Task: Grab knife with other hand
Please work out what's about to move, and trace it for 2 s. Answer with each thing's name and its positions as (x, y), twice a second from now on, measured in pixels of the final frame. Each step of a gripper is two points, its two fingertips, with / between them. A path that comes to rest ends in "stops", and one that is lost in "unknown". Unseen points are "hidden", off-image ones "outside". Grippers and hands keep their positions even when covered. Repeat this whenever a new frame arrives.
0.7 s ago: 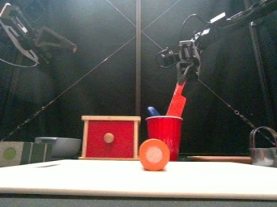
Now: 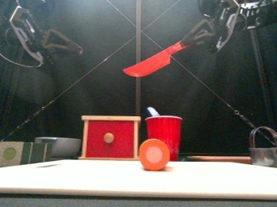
red plastic knife: (155, 61) (135, 62) (132, 66) (139, 77) (145, 86)
left gripper: (82, 49)/(81, 53) (103, 52)/(99, 62) (115, 66)/(113, 70) (119, 79)/(117, 82) (120, 87)/(119, 89)
right gripper: (181, 43)/(183, 45) (166, 45)/(168, 48) (162, 46)/(164, 49) (176, 61)/(178, 63) (187, 72)/(189, 75)

